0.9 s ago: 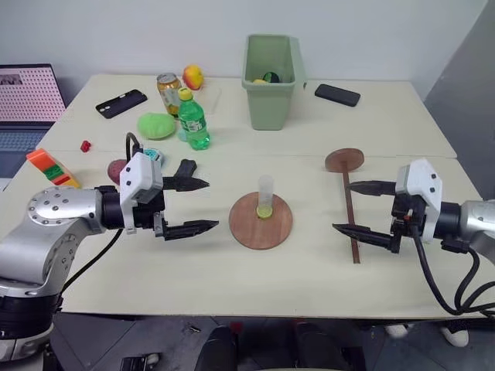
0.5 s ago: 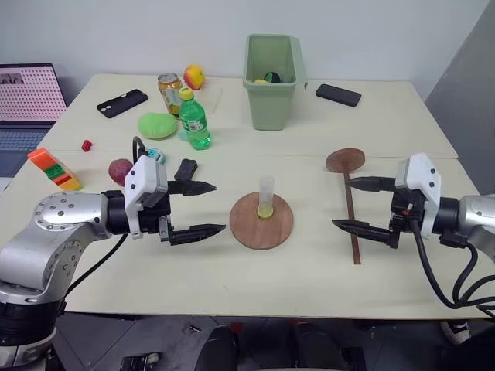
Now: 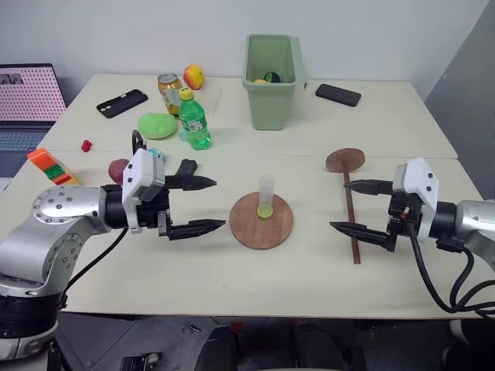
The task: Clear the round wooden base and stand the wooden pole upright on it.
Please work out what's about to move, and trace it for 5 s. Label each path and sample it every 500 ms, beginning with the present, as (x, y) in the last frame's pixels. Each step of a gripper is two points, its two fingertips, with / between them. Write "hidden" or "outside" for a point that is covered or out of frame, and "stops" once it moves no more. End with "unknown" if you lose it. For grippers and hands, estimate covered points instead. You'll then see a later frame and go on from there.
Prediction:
clear plastic tube with yellow cap: (265, 197) (267, 197) (267, 197) (267, 197) (264, 193) (194, 136) (153, 142) (151, 167) stops
left gripper: (217, 183)/(226, 222) (228, 183)/(236, 219) (256, 190)/(266, 220) (273, 189)/(283, 208) (276, 190)/(282, 202) (202, 139)/(217, 148) (157, 143)/(172, 147) (149, 164)/(167, 168) (143, 167)/(173, 174) (135, 178)/(168, 187) (171, 152)/(201, 181)
right gripper: (343, 185)/(329, 223) (339, 184)/(326, 221) (336, 183)/(321, 222) (336, 182)/(319, 221) (334, 179)/(317, 217) (325, 180)/(308, 218) (316, 178)/(299, 216) (314, 176)/(297, 214) (316, 174)/(298, 211) (318, 172)/(300, 209) (333, 172)/(317, 203)

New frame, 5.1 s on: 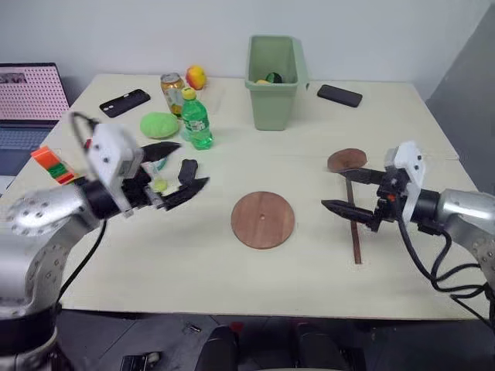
clear plastic tube with yellow cap: (148, 169) (143, 170) (138, 170) (135, 171) (135, 172) (135, 173) (138, 173) (141, 173) (143, 173) (149, 174) (142, 175)
wooden pole with round top: (350, 199) (345, 190) (339, 180) (325, 152) (277, 150) (234, 148) (238, 152) (243, 156) (247, 161) (254, 163) (254, 162)
left gripper: (181, 145)/(210, 179) (197, 160)/(219, 195) (212, 174)/(229, 212) (215, 190)/(228, 226) (211, 199)/(227, 233) (207, 209)/(226, 242) (207, 209)/(226, 241) (207, 209)/(226, 241) (207, 208)/(226, 240) (209, 207)/(227, 239) (211, 206)/(230, 237)
right gripper: (337, 172)/(321, 202) (337, 173)/(324, 193) (337, 174)/(326, 185) (324, 156)/(316, 161) (279, 158)/(271, 163) (237, 160)/(229, 166) (240, 164)/(232, 171) (242, 168)/(235, 175) (244, 172)/(238, 179) (250, 175)/(244, 182) (267, 206)/(253, 222)

